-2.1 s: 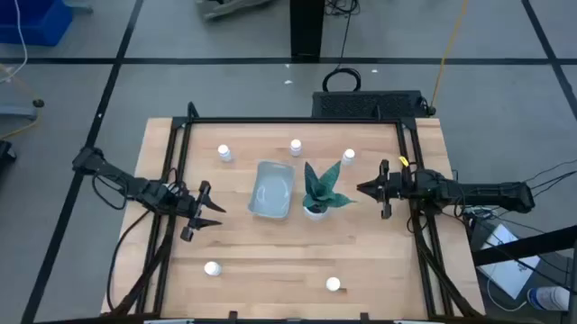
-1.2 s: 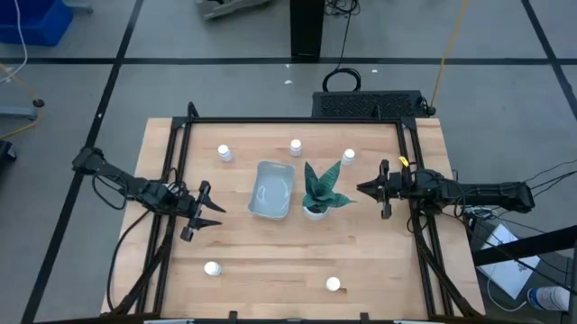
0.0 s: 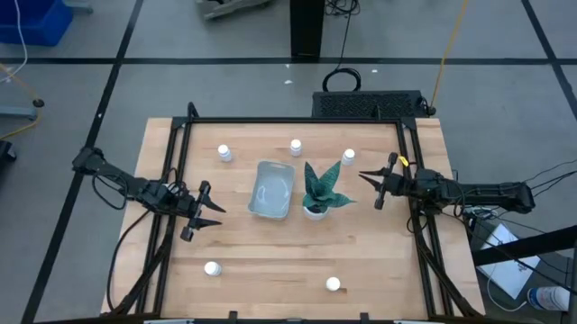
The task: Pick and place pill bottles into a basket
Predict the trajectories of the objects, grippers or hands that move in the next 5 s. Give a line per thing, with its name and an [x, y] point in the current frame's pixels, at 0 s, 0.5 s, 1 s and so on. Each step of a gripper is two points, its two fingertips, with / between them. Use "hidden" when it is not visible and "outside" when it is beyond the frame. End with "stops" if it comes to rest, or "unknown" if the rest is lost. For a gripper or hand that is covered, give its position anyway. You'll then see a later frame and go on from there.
robot's right gripper: [358, 175]/[359, 173] [395, 137]/[394, 137] [396, 120]/[394, 121] [345, 110]/[345, 110] [344, 133]/[354, 130] [340, 146]/[356, 138] [342, 154]/[358, 147] [340, 155]/[355, 149] [338, 156]/[353, 148] [341, 156]/[355, 149] [344, 155]/[352, 151]

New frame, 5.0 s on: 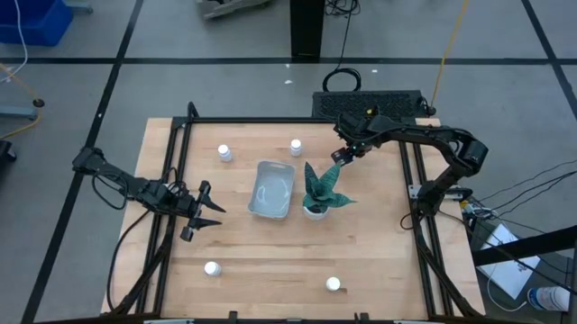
white pill bottle: [348, 157] [340, 136] [333, 115] [316, 106] [283, 124] [264, 155] [270, 173] hidden hidden hidden hidden
robot's right gripper: [344, 155]/[352, 151] [344, 153]/[351, 149] [338, 120]/[345, 119] [325, 103]/[327, 100] [285, 123]/[289, 116] [263, 159]/[267, 152] [273, 183]/[276, 176] [277, 188]/[279, 180] [285, 179]/[288, 171] [283, 182]/[286, 173] [283, 183]/[286, 172]

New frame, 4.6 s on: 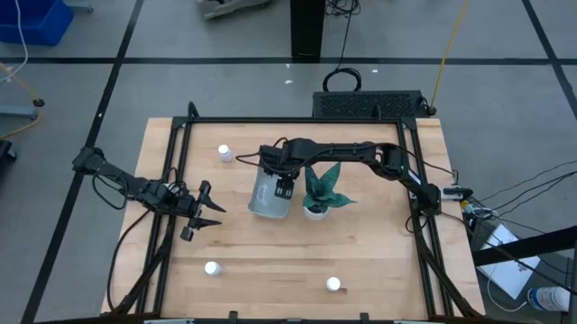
robot's right gripper: [283, 183]/[286, 173] [283, 183]/[287, 171] [281, 175]/[285, 163] [303, 144]/[303, 144] [362, 170]/[362, 170] [369, 212]/[369, 212] [346, 245]/[346, 245] [307, 269]/[307, 269] [294, 275]/[294, 275] [324, 274]/[325, 274] [317, 282]/[332, 276]

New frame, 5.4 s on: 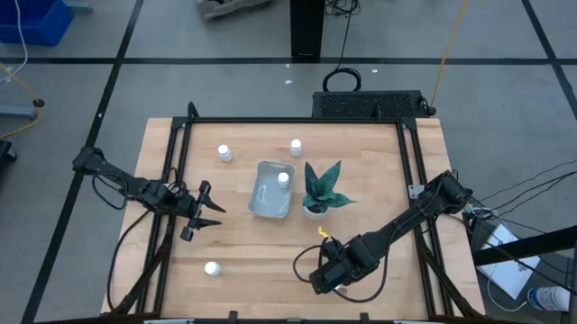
white pill bottle: [333, 283] hidden [333, 283] [333, 283] hidden [299, 257] [275, 204] [268, 143] [264, 136] [256, 177] [269, 189]
robot's right gripper: [326, 287]/[344, 281] [325, 290]/[342, 284] [325, 288]/[342, 282] [326, 288]/[339, 284] [326, 285]/[334, 283] [301, 260]/[308, 258] [279, 205]/[283, 202] [274, 147]/[278, 142] [270, 142]/[275, 137] [263, 181]/[268, 175] [275, 203]/[279, 196]

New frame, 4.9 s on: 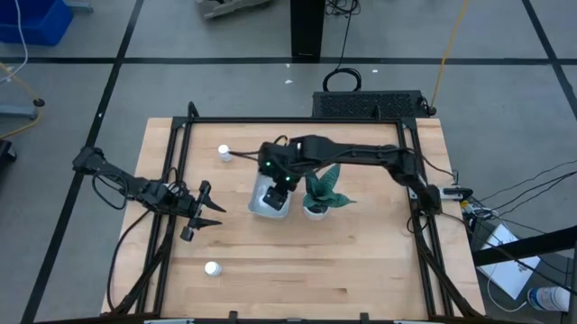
white pill bottle: [269, 189] hidden hidden hidden hidden hidden hidden [235, 218] [232, 218] stops
robot's left gripper: [225, 212]/[222, 223] [225, 212]/[222, 223] [225, 212]/[222, 223] [225, 212]/[222, 223] [225, 212]/[222, 223] [211, 196]/[203, 203] [222, 200]/[215, 200] [227, 208]/[218, 207] [234, 216]/[225, 216] [235, 222]/[229, 222] [234, 224]/[228, 224]
robot's right gripper: [272, 200]/[276, 194] [282, 201]/[285, 193] [281, 202]/[283, 194] [280, 201]/[282, 194] [276, 201]/[279, 194] [266, 202]/[271, 195] [251, 218]/[255, 212] [242, 219]/[245, 213] [238, 218]/[241, 212] [238, 221]/[242, 215] [236, 226]/[240, 220]

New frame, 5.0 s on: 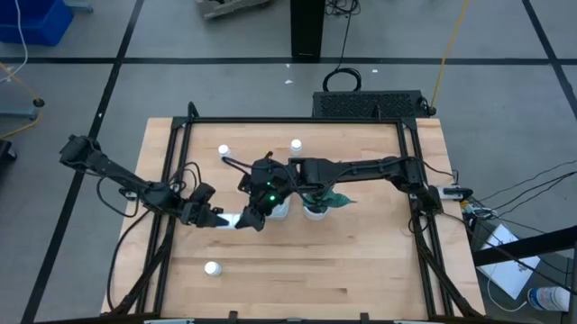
white pill bottle: [228, 221] [221, 207] [215, 194] [212, 183] [209, 173] [218, 170] [224, 168] [224, 166] [224, 164] hidden [242, 133]
robot's left gripper: [234, 224]/[228, 224] [230, 223]/[223, 222] [217, 190]/[206, 189] [214, 176]/[204, 175] [216, 174]/[206, 173] [218, 168]/[209, 168] [231, 170]/[223, 170] [230, 170]/[221, 170] [231, 171]/[219, 171] [229, 177]/[220, 177] [226, 178]/[222, 178]
robot's right gripper: [236, 226]/[240, 220] [234, 223]/[237, 216] [225, 194]/[229, 185] [224, 180]/[229, 173] [228, 169]/[234, 164] [227, 167]/[232, 163] [227, 165]/[233, 159] [228, 163]/[232, 159] [228, 162]/[230, 160] stops

